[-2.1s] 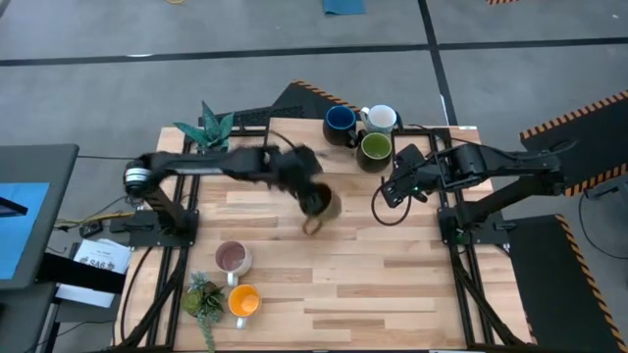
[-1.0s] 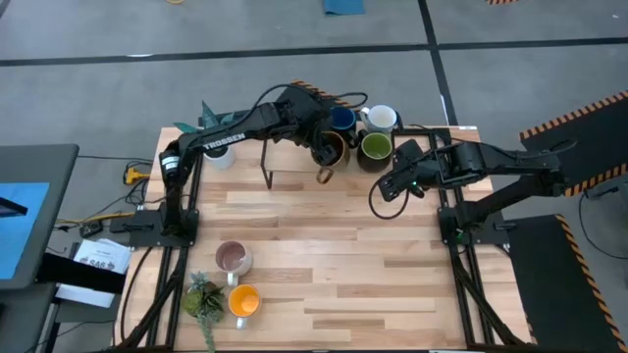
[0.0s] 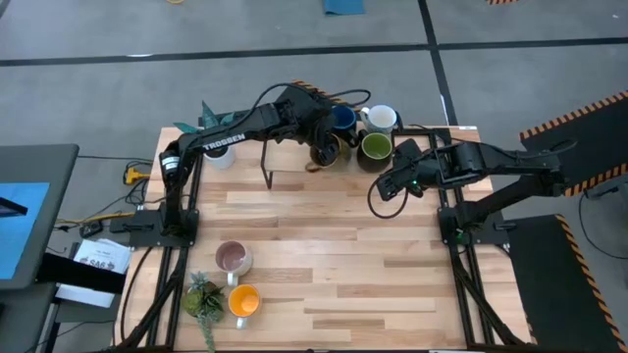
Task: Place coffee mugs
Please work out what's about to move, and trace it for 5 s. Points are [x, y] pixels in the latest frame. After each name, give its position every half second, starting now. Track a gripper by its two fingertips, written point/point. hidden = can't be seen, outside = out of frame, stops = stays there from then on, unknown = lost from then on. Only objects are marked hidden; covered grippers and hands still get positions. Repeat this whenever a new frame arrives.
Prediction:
brown and teal mug: [331, 152] [333, 150] [335, 149] [336, 148] [332, 186] [285, 247] [277, 260] [271, 270] [270, 271] stops
robot's left gripper: [331, 130]/[335, 137] [332, 128]/[337, 134] [337, 127]/[342, 133] [341, 123]/[345, 129] [333, 117]/[337, 124] [290, 134]/[290, 134] [281, 202]/[281, 203] [290, 250]/[283, 259] [293, 260]/[284, 267] [284, 265]/[274, 272] [279, 268]/[269, 274]
robot's right gripper: [380, 177]/[392, 170] [352, 162]/[360, 155] [360, 143]/[360, 143] [360, 137]/[360, 137] [361, 134]/[361, 134] [362, 152]/[362, 151] [359, 164]/[360, 163] stops

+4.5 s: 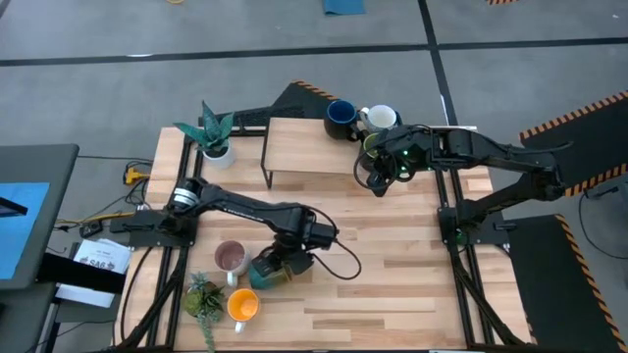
brown and teal mug: [270, 272] [266, 270] [269, 259] [284, 233] [298, 208] [311, 185] [325, 161] [334, 147] stops
robot's left gripper: [284, 265]/[274, 272] [279, 268]/[269, 274] [275, 262]/[267, 267] [278, 250]/[277, 251] [310, 186]/[309, 187] [332, 161]/[332, 162] [336, 158]/[336, 159] [339, 156]/[338, 161] [344, 151]/[343, 160] [336, 131]/[336, 144] [308, 158]/[307, 172]
robot's right gripper: [363, 167]/[364, 166] [363, 167]/[364, 166] [363, 165]/[364, 164] [363, 163]/[364, 162] [371, 159]/[372, 158] [372, 150]/[373, 149] [373, 148]/[374, 147] [372, 148]/[373, 147] stops

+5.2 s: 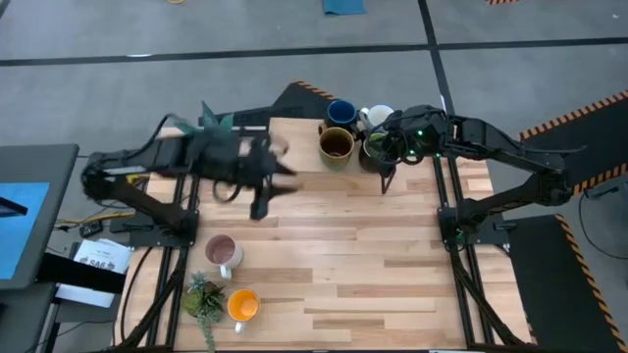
white mug with pink interior: [224, 253] [224, 253] [224, 253] [226, 251] [226, 250] [226, 250] [235, 242] [265, 176] [288, 134] [296, 132] [293, 131]
robot's left gripper: [298, 174]/[298, 189] [244, 229]/[241, 241] [229, 233]/[226, 244] [228, 235]/[225, 245] [232, 229]/[229, 240] [227, 232]/[225, 242] [231, 236]/[231, 236] [255, 152]/[255, 152] [289, 111]/[289, 111] [292, 115]/[292, 116] [291, 109]/[293, 114]

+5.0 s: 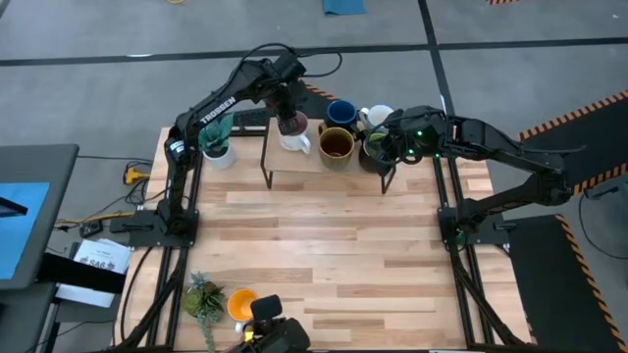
white mug with orange interior: [243, 307] [243, 307] [243, 307] [243, 307] [246, 294] [253, 263] [260, 232] [270, 199] [281, 166] [287, 150] [289, 148]
robot's left gripper: [291, 109]/[293, 114] [289, 101]/[294, 110] [288, 189]/[287, 203] [256, 265]/[251, 278] [251, 286]/[246, 299] [251, 288]/[247, 299] [254, 254]/[254, 254] [273, 151]/[273, 151] [282, 141]/[282, 141] [283, 132]/[283, 132] [285, 136]/[285, 136]

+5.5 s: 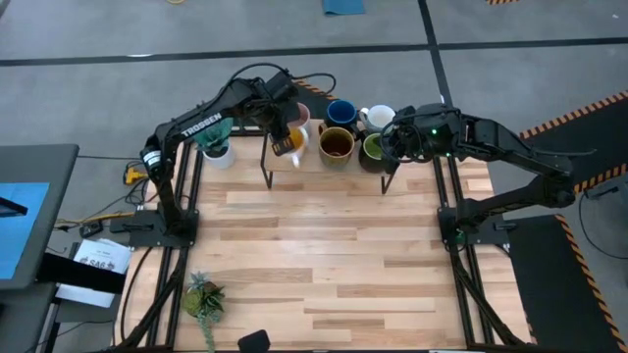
robot's left gripper: [286, 132]/[287, 136] [287, 121]/[290, 128] [298, 150]/[299, 150] [270, 186]/[270, 186] [251, 196]/[251, 196] [248, 201]/[248, 201] [249, 204]/[249, 204] [252, 216]/[252, 216] [250, 213]/[250, 213] stops
robot's right gripper: [373, 141]/[374, 140] [373, 141]/[374, 140] [374, 141]/[375, 140] [369, 146]/[370, 144] [369, 158]/[370, 157] [372, 179]/[372, 178] [386, 195]/[386, 195] [397, 201]/[397, 200] [394, 209]/[394, 209] [391, 212]/[390, 211] [390, 212]/[390, 211]

